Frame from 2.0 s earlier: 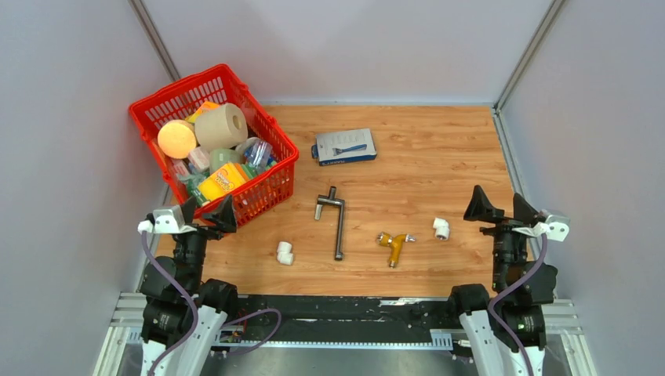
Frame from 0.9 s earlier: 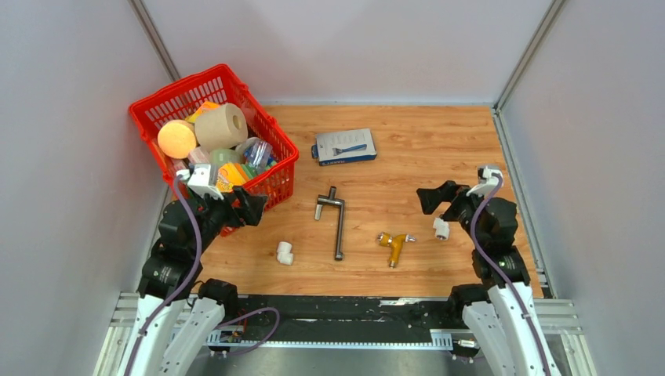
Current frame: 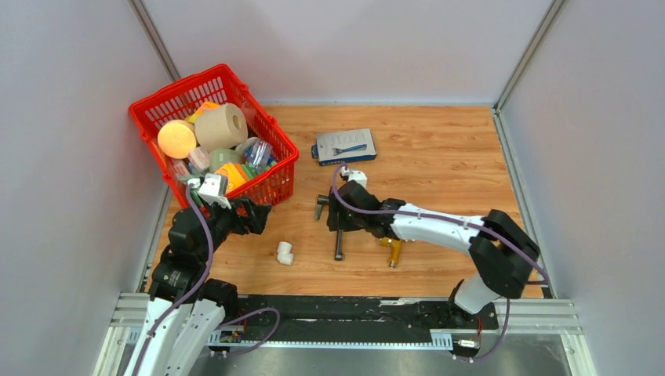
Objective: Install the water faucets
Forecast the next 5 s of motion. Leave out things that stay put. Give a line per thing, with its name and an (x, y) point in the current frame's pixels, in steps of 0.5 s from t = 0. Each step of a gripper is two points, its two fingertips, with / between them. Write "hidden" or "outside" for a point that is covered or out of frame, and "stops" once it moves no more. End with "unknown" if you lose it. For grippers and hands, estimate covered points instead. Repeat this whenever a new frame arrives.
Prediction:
dark metal faucet: (332, 217) (329, 219) (330, 217) (335, 198) (341, 180) (340, 182) (341, 183) (343, 187) (340, 190) (340, 191) (334, 195)
robot's left gripper: (241, 200)/(269, 204) (241, 200)/(268, 204) (242, 200)/(269, 204) (263, 184)/(285, 187) (297, 168)/(316, 174) (315, 168)/(335, 173) (325, 168)/(332, 169) (327, 175)/(331, 173) (319, 168)/(329, 165) (326, 169)/(327, 169) (317, 176)/(320, 175)
robot's right gripper: (329, 223)/(346, 221) (331, 234)/(345, 232) (337, 231)/(340, 231) (343, 210)/(346, 209) (352, 195)/(355, 194) (349, 198)/(352, 196) (352, 198)/(355, 196) (354, 202)/(356, 200) (352, 205)/(355, 203) (352, 206)/(355, 204) (344, 197)/(355, 187)

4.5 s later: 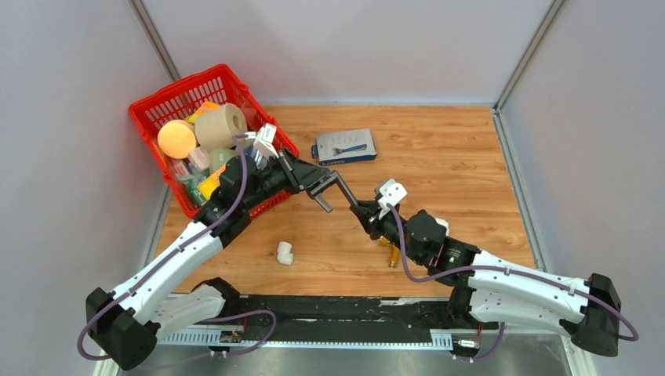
dark metal faucet: (340, 191) (334, 195) (327, 198) (324, 200) (322, 200) (321, 201) (324, 202) (325, 204) (339, 199) (347, 204) (341, 218)
robot's left gripper: (325, 169)/(327, 169) (317, 176)/(320, 175) (315, 177)/(319, 175) (313, 176)/(317, 175) (308, 176)/(311, 174) (300, 179)/(303, 177) (299, 179)/(302, 176) (298, 179)/(301, 176) (282, 154)/(299, 155) (303, 174)/(311, 200) (313, 204)/(313, 229)
robot's right gripper: (352, 206)/(355, 204) (344, 196)/(353, 188) (323, 207)/(324, 206) (316, 215)/(316, 215) (316, 217)/(323, 209) (307, 231)/(324, 208) (307, 216)/(318, 204) (312, 207)/(313, 207) (333, 197)/(334, 197) (343, 205)/(344, 205) (334, 219)/(334, 218)

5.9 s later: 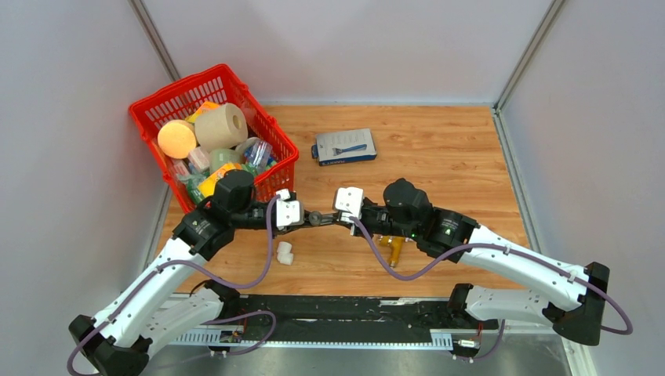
dark metal faucet: (339, 219) (341, 213) (343, 216) (347, 215) (351, 212) (356, 210) (362, 208) (370, 207) (379, 205) (386, 204) (387, 204)
robot's left gripper: (312, 217)/(313, 223) (315, 213)/(315, 220) (320, 216)/(320, 223) (326, 215)/(326, 222) (329, 214)/(329, 221) (330, 213)/(331, 220) (333, 208)/(334, 214) (303, 164)/(321, 187) (276, 235)/(301, 240) (272, 250)/(296, 249) (276, 258)/(300, 260)
robot's right gripper: (333, 219)/(333, 218) (331, 232)/(342, 196) (338, 232)/(349, 195) (324, 234)/(327, 203) (327, 226)/(330, 200) (327, 228)/(329, 206) (331, 220)/(331, 211) (345, 214)/(348, 206) (360, 202)/(365, 196) stops

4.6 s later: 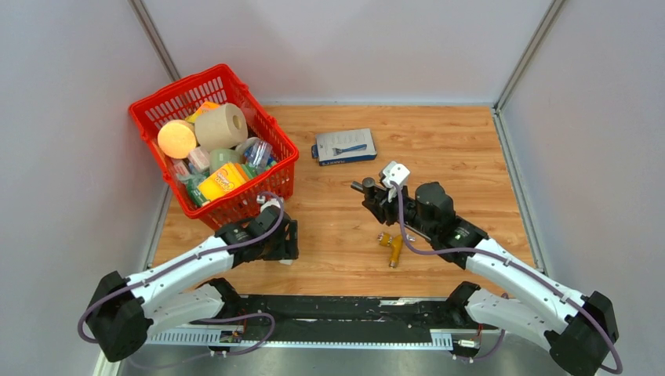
dark metal faucet: (387, 204) (387, 204) (387, 204) (387, 204) (386, 202) (382, 205) (376, 212) (371, 218) (374, 220) stops
white elbow pipe fitting: (285, 253) hidden hidden (313, 225) (321, 215) (326, 212) (327, 217) (328, 222) (330, 224) stops
robot's left gripper: (272, 253)/(296, 252) (277, 258)/(300, 260) (282, 257)/(296, 259) (293, 241)/(307, 246) (316, 209)/(323, 224) (322, 203)/(323, 222) (324, 211)/(325, 229) (329, 215)/(328, 234) (330, 218)/(330, 237) stops
robot's right gripper: (363, 202)/(369, 196) (364, 203)/(369, 197) (364, 203)/(369, 197) (364, 205)/(369, 198) (365, 204)/(369, 196) (358, 213)/(359, 202) (360, 217)/(360, 207) (362, 212)/(361, 204) (364, 215)/(362, 207) (366, 220)/(364, 212) (364, 222)/(362, 213)

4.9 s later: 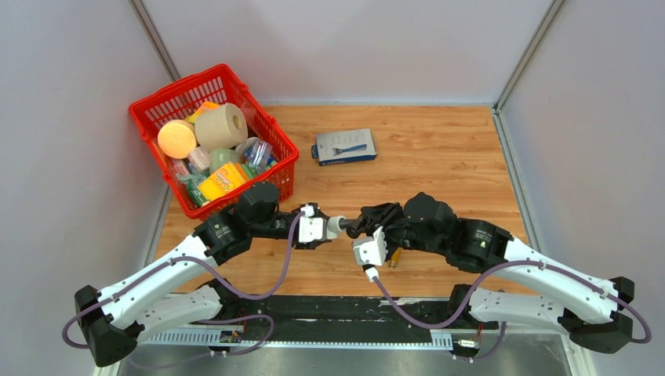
dark metal faucet: (375, 223) (373, 226) (375, 230) (377, 228) (377, 219) (384, 203) (384, 198) (381, 196) (377, 194) stops
white elbow pipe fitting: (334, 226) (332, 231) (331, 233) (327, 222) (310, 198) (313, 190) (321, 187) stops
robot's left gripper: (332, 222)/(331, 240) (331, 227)/(329, 245) (328, 227)/(326, 245) (328, 216)/(329, 234) (308, 194)/(316, 206) (310, 188)/(313, 199) (319, 180)/(319, 189) (317, 181)/(316, 189) stops
robot's right gripper: (364, 222)/(362, 213) (363, 225)/(361, 216) (362, 232)/(360, 223) (361, 226)/(361, 217) (355, 222)/(358, 213) (361, 201)/(365, 192) (355, 199)/(357, 189) (351, 195)/(353, 185) (348, 192)/(350, 182) stops

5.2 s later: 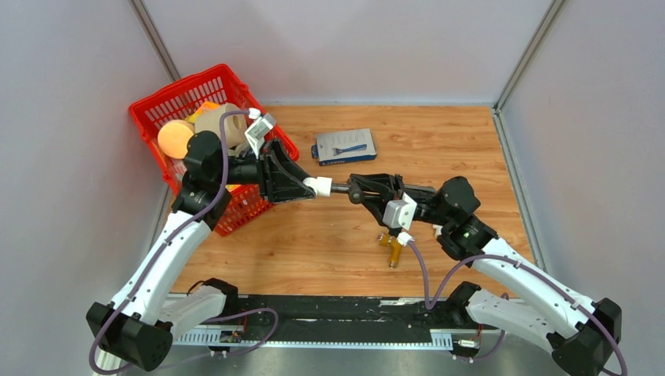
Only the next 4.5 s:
dark metal faucet: (376, 191) (374, 188) (372, 189) (368, 190) (362, 192) (357, 195) (357, 193) (364, 185) (369, 189) (372, 193)
white elbow pipe fitting: (318, 186) (314, 184) (312, 185) (308, 188) (301, 193) (297, 195) (298, 189) (308, 179) (314, 190) (315, 195)
robot's left gripper: (318, 185)/(316, 194) (314, 182)/(314, 194) (314, 183)/(313, 196) (310, 183)/(311, 199) (302, 187)/(304, 205) (297, 187)/(300, 202) (293, 182)/(299, 202) (291, 167)/(306, 197) (307, 180)/(317, 208) (317, 187)/(319, 210)
robot's right gripper: (346, 190)/(348, 180) (342, 187)/(344, 177) (340, 190)/(342, 180) (337, 194)/(338, 184) (330, 204)/(329, 195) (325, 207)/(325, 202) (324, 204)/(325, 198) (336, 192)/(338, 185) (344, 200)/(344, 191) (344, 204)/(344, 194)

